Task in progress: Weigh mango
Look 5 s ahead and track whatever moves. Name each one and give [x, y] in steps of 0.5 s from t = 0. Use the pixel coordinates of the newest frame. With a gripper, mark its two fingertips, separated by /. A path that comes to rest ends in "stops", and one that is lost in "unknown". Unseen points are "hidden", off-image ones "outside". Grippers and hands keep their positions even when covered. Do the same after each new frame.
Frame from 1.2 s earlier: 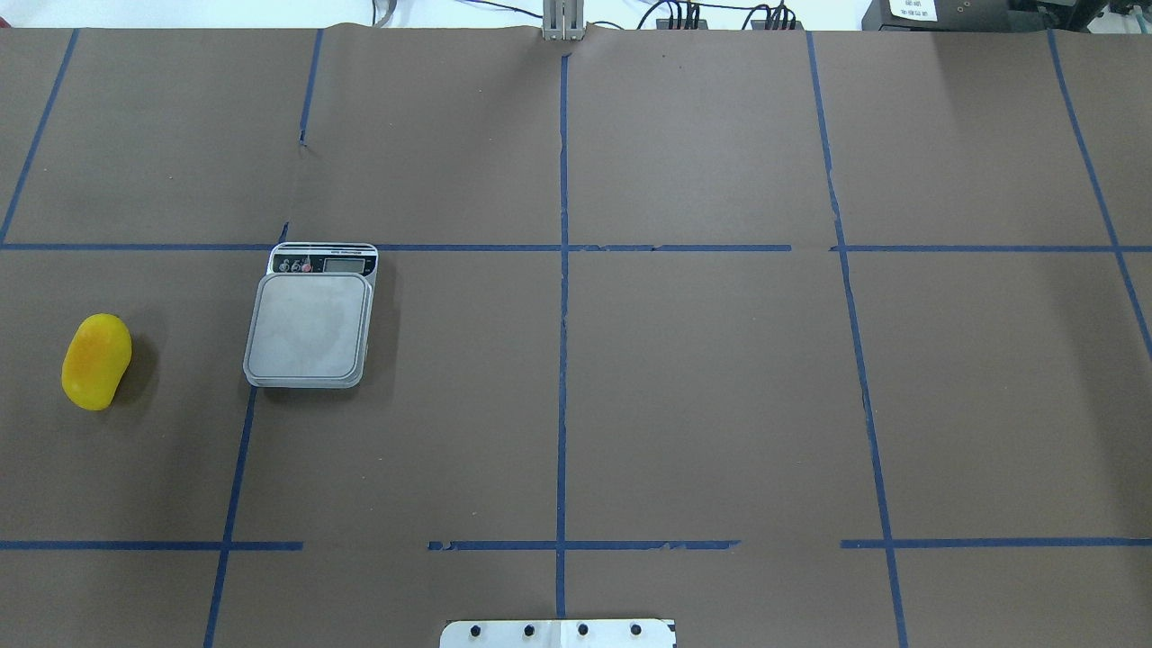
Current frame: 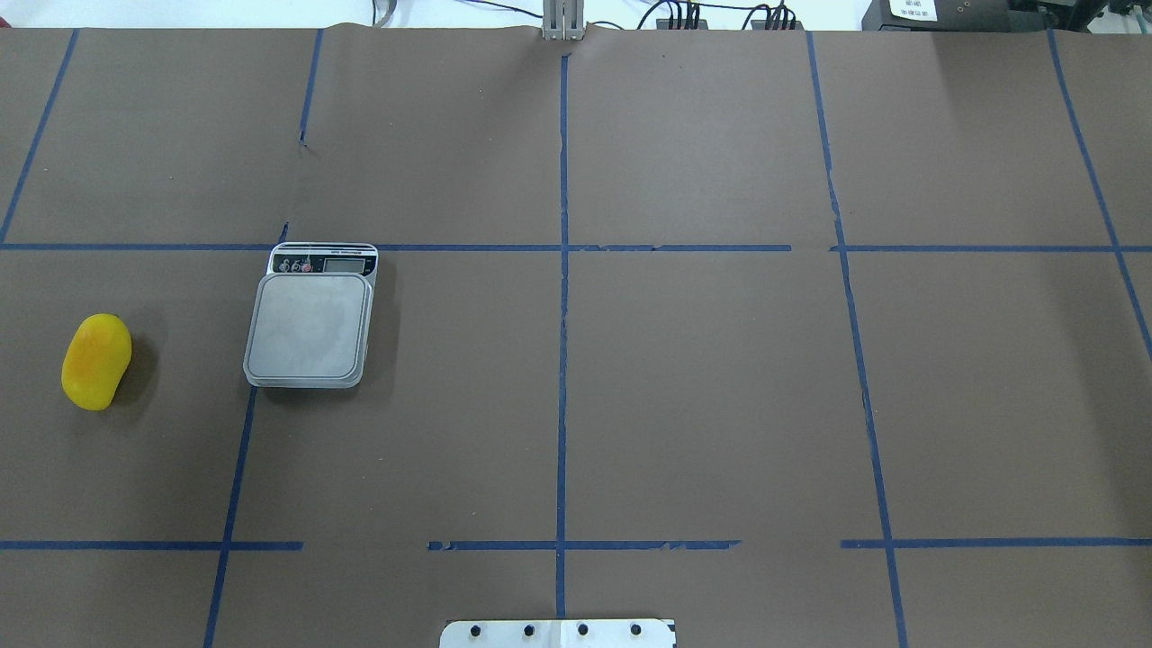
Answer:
yellow mango: [95, 360] [95, 360] [95, 360] [95, 360] [95, 361] [90, 368] [138, 333] [218, 282] [253, 285] [277, 302] [293, 313]
robot's left gripper: outside outside/[37, 303] [42, 341]/[104, 340] [64, 355]/[125, 354] [69, 357]/[126, 357] [76, 365]/[115, 365] [112, 337]/[154, 336] [204, 272]/[248, 268] [253, 286]/[295, 283] [270, 307]/[313, 304] [255, 297]/[319, 294]

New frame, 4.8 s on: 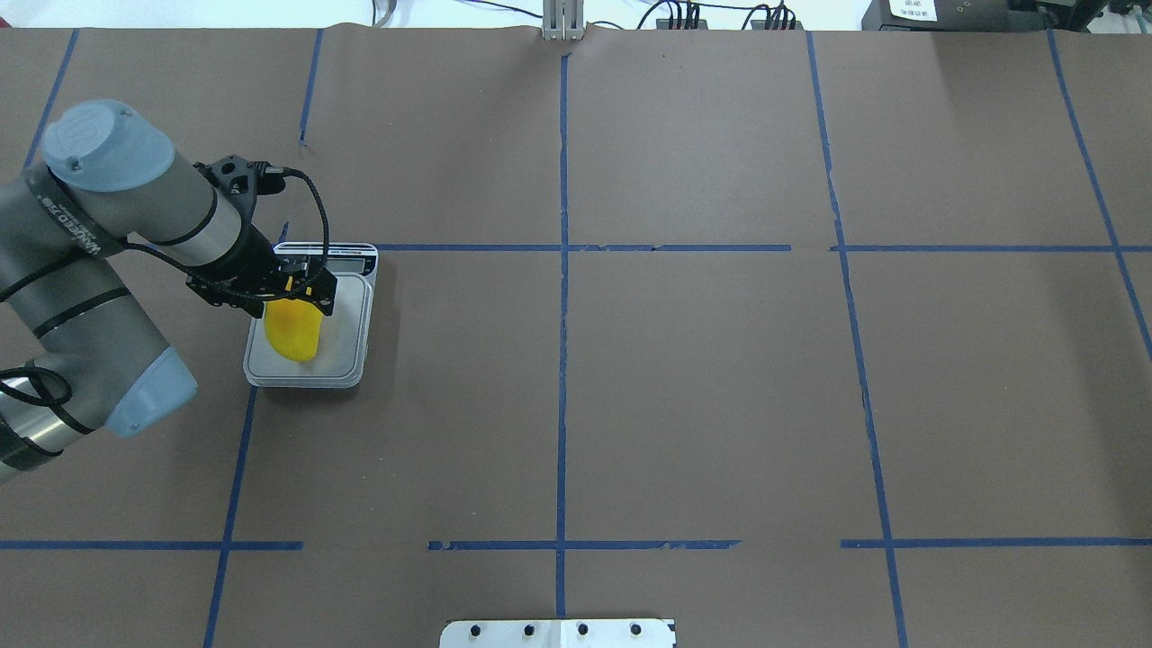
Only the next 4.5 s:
robot's left gripper: [264, 305]/[320, 303] [199, 267]/[266, 265] outside/[62, 228] outside outside outside outside stops

